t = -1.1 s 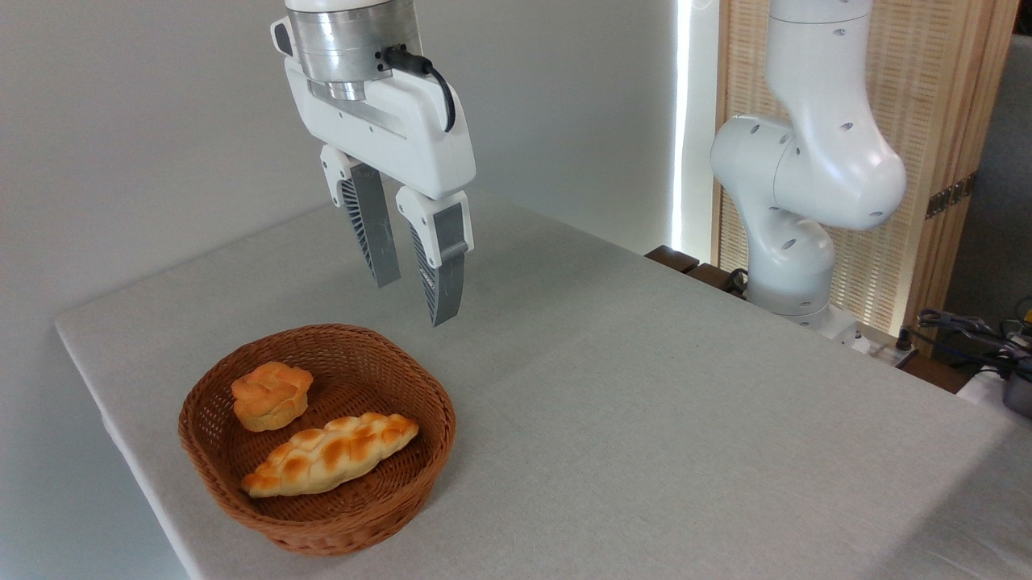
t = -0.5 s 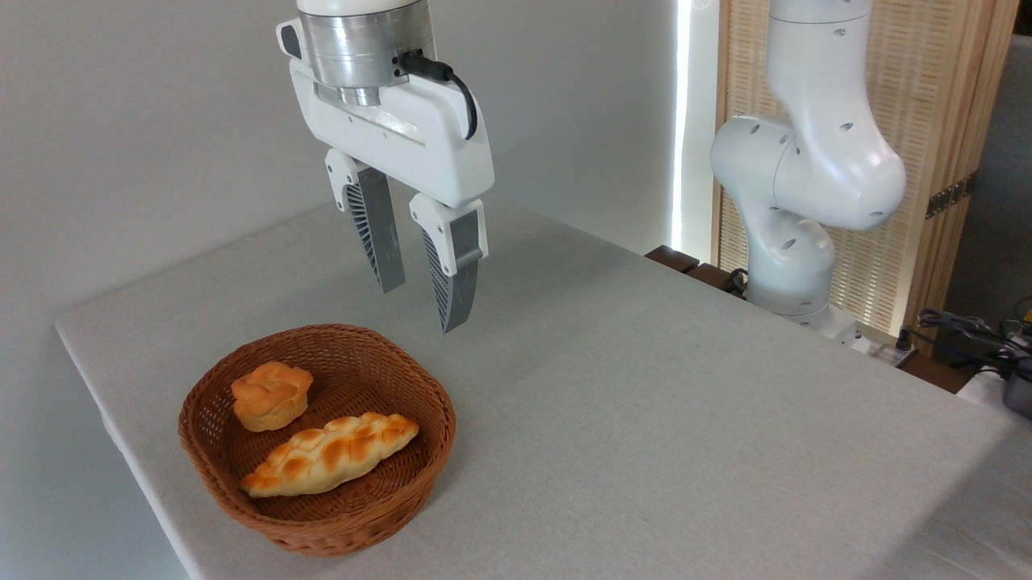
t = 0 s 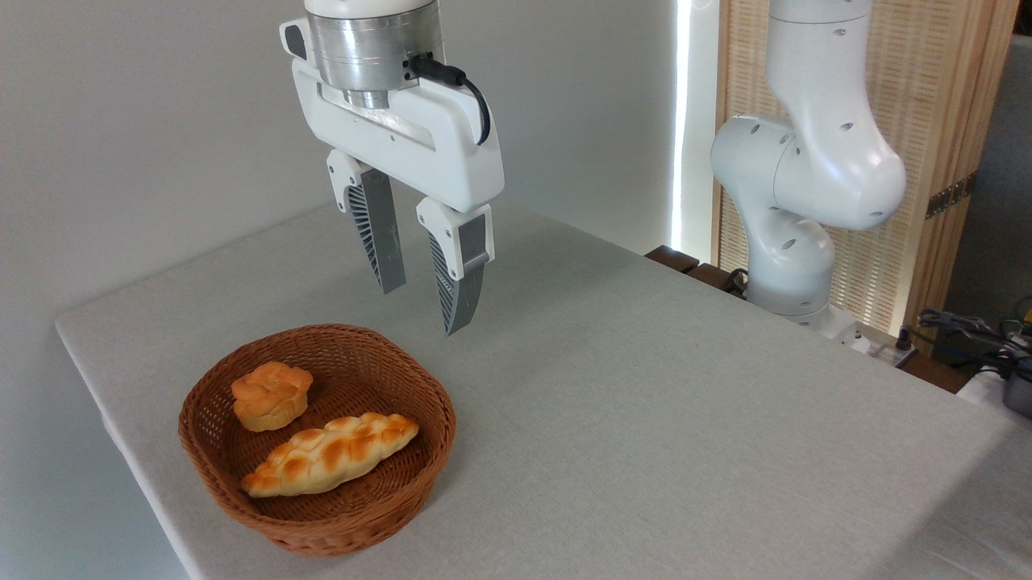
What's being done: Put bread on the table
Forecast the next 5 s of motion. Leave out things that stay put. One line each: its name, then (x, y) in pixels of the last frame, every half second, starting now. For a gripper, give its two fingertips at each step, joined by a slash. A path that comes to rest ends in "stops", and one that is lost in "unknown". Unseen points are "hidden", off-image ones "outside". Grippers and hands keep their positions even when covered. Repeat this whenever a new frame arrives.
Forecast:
small round bread bun: (271, 396) (271, 396) (271, 396) (266, 396) (264, 396) (262, 399) (294, 381) (443, 318) (471, 321) (471, 330) (474, 333)
robot gripper: (393, 290)/(456, 332) (311, 306)/(353, 356) (276, 350)/(303, 390) (276, 387)/(294, 422) (273, 392)/(287, 425) (274, 401)/(284, 417) (303, 374)/(310, 388) (449, 315)/(454, 326) (474, 316)/(479, 329) (465, 316)/(471, 336) (447, 295)/(455, 335)

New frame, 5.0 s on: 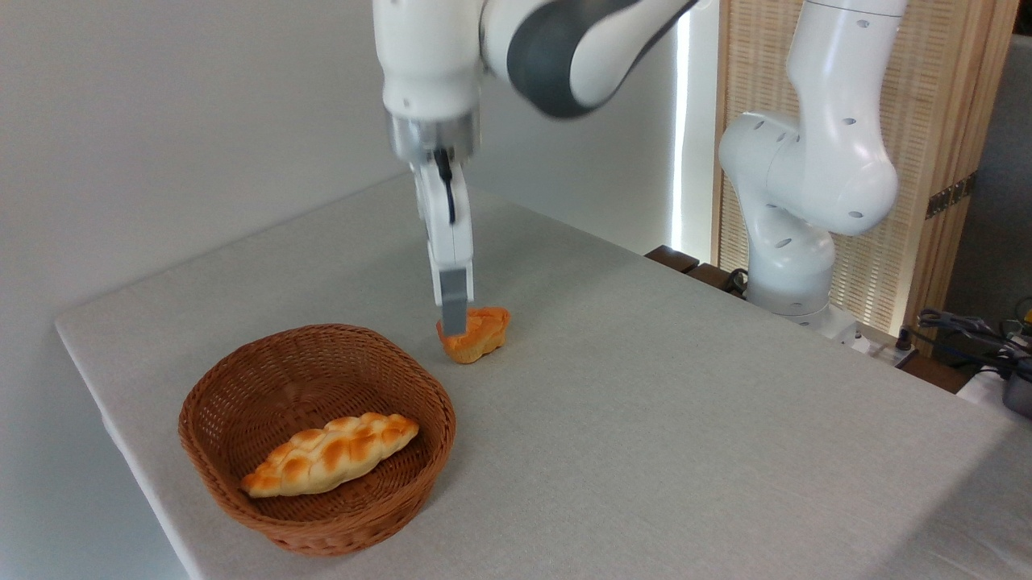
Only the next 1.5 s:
robot gripper: (447, 295)/(455, 335) (387, 253)/(420, 305) (361, 257)/(404, 301) (369, 266)/(416, 308)

